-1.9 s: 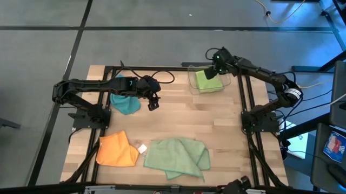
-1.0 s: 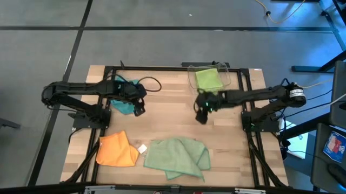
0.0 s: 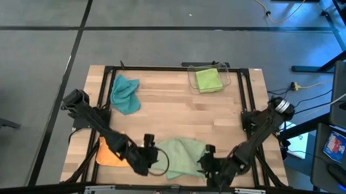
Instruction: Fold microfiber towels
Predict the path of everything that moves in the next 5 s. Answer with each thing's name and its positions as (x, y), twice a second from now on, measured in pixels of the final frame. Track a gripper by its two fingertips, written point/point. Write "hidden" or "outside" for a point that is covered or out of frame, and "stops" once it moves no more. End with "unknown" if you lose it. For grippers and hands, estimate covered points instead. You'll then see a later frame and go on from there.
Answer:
sage green microfiber towel: (177, 157) (177, 157) (177, 157) (177, 157) (177, 157) (178, 156) (178, 156) (177, 152) (173, 133) (171, 108) (174, 99)
robot's left gripper: (160, 151)/(158, 161) (153, 163)/(151, 172) (154, 161)/(151, 169) (154, 162)/(152, 170) (153, 165)/(152, 168) (154, 162)/(154, 162) (158, 150)/(158, 150) (159, 130)/(159, 130) (156, 106)/(156, 106) (152, 81)/(152, 81) (150, 85)/(150, 85)
robot's right gripper: (197, 170)/(197, 162) (196, 181)/(196, 173) (200, 172)/(201, 165) (199, 171)/(201, 164) (198, 171)/(199, 166) (200, 170)/(200, 170) (199, 160)/(199, 159) (194, 138)/(194, 138) (197, 113)/(197, 113) (202, 84)/(202, 84) (204, 86)/(204, 86)

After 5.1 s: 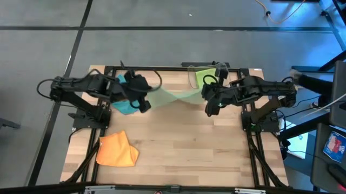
sage green microfiber towel: (175, 98) (175, 114) (174, 130) (173, 138) (173, 138) (173, 131) (172, 127) (172, 126) (173, 127) (173, 129) (173, 131)
robot's left gripper: (152, 88)/(152, 89) (154, 109)/(154, 109) (154, 139)/(154, 139) (152, 159)/(152, 159) (150, 153)/(150, 153) (147, 133)/(147, 133) (144, 120)/(144, 120) (148, 116)/(148, 116) (148, 129)/(148, 129) (149, 127)/(149, 127) (150, 141)/(150, 141)
robot's right gripper: (205, 89)/(205, 89) (206, 112)/(206, 112) (203, 139)/(203, 139) (199, 158)/(199, 158) (198, 155)/(198, 155) (195, 137)/(195, 136) (196, 125)/(196, 125) (200, 120)/(200, 120) (201, 137)/(201, 137) (201, 130)/(202, 130) (202, 154)/(202, 154)

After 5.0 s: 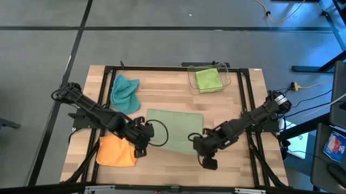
robot's left gripper: (150, 141)/(150, 141) (150, 142)/(150, 142) (150, 131)/(150, 131) (150, 123)/(150, 123) (151, 121)/(151, 121) (151, 117)/(152, 120) (143, 107)/(144, 111) (139, 86)/(140, 89) (138, 85)/(140, 89) (139, 90)/(141, 93) (141, 89)/(143, 92)
robot's right gripper: (202, 154)/(202, 154) (202, 152)/(202, 152) (202, 135)/(202, 135) (200, 127)/(200, 127) (199, 123)/(200, 123) (199, 124)/(201, 120) (205, 123)/(206, 119) (210, 114)/(211, 110) (201, 117)/(202, 114) (199, 115)/(200, 112) (198, 115)/(200, 113)

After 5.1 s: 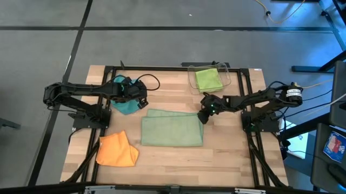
robot's left gripper: (141, 89)/(143, 92) (141, 89)/(143, 92) (141, 89)/(143, 92) (141, 89)/(143, 92) (143, 97)/(145, 99) (142, 110)/(144, 113) (138, 114)/(140, 117) (139, 118)/(142, 120) (141, 120)/(144, 123) (145, 119)/(147, 121) (146, 119)/(147, 121)

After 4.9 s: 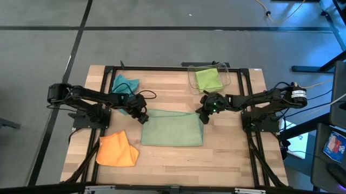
robot's left gripper: (145, 119)/(148, 121) (147, 120)/(147, 120) (149, 121)/(149, 121) (150, 116)/(150, 116) (150, 111)/(150, 111) (150, 110)/(150, 111) (149, 106)/(151, 107) (150, 112)/(151, 114) (148, 113)/(149, 115) (155, 104)/(156, 106) (167, 116)/(168, 118)
robot's right gripper: (196, 112)/(196, 112) (196, 112)/(196, 112) (196, 112)/(196, 112) (201, 112)/(201, 112) (203, 113)/(203, 113) (202, 113)/(203, 112) (202, 113)/(203, 111) (202, 113)/(203, 111) (202, 113)/(203, 111) (199, 111)/(199, 109) (197, 109)/(197, 107)

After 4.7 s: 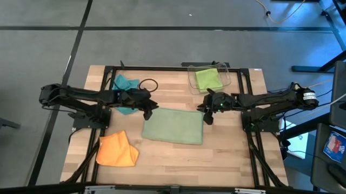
sage green microfiber towel: (174, 126) (174, 126) (174, 126) (174, 126) (171, 126) (168, 138) stops
robot's left gripper: (158, 105)/(159, 107) (173, 121)/(173, 124) (193, 130)/(193, 133) (194, 133)/(195, 136) (187, 141)/(188, 143) (175, 160)/(175, 163) (167, 152)/(168, 155) (177, 157)/(178, 161) (185, 158)/(186, 162) (189, 143)/(191, 150) (190, 149)/(193, 157)
robot's right gripper: (197, 110)/(198, 107) (199, 111)/(200, 108) (213, 115)/(213, 113) (214, 112)/(215, 109) (214, 112)/(215, 110) (214, 113)/(215, 110) (214, 117)/(215, 114) (215, 125)/(214, 123) (216, 138)/(214, 135) (218, 140)/(213, 132) (222, 141)/(219, 133)

